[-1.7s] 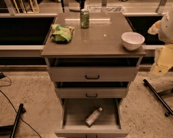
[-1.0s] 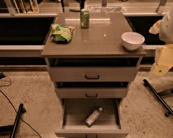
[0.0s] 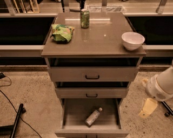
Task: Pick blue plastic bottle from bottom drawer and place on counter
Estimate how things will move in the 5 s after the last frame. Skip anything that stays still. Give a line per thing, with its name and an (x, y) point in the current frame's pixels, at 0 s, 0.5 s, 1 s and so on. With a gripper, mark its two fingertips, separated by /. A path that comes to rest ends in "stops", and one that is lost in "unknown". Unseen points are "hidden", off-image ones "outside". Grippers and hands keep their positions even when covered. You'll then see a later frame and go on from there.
robot gripper: (143, 81)/(140, 116) (140, 83)/(136, 115) (136, 89)/(131, 119) (132, 97)/(130, 125) (128, 98)/(127, 126) (117, 100)/(120, 125) (111, 101)/(119, 125) (108, 101)/(116, 125) (104, 101)/(109, 124) (100, 103)/(102, 125) (98, 102)/(99, 125)

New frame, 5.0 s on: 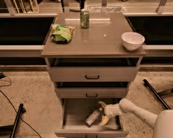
clear plastic bottle with white cap: (94, 117) (94, 117) (94, 117) (94, 117) (93, 117) (93, 116) (94, 115) (97, 111) (104, 105) (104, 103) (102, 102)
robot gripper: (98, 102)/(99, 125) (95, 104)/(98, 127) (92, 106)/(97, 129) (89, 108)/(94, 127) (88, 111)/(92, 124) (88, 113)/(91, 123) (90, 111)/(92, 121) (94, 107)/(95, 117) (101, 100)/(102, 111) (101, 98)/(101, 110) (98, 97)/(99, 109)

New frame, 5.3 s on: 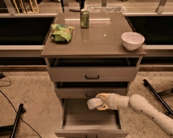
clear plastic bottle with white cap: (99, 102) (85, 98) (85, 86) (90, 75) (91, 71) (89, 64) (88, 51) (89, 37) (91, 25) (96, 27) (101, 31)
robot gripper: (96, 96)/(97, 109) (81, 92)/(85, 105) (80, 80)/(84, 94) (85, 69)/(89, 83) (85, 65)/(90, 80) (83, 58)/(88, 74) (80, 44)/(87, 61) (81, 30)/(87, 46) (83, 17)/(88, 33) (89, 19)/(92, 33) (96, 23)/(96, 37)

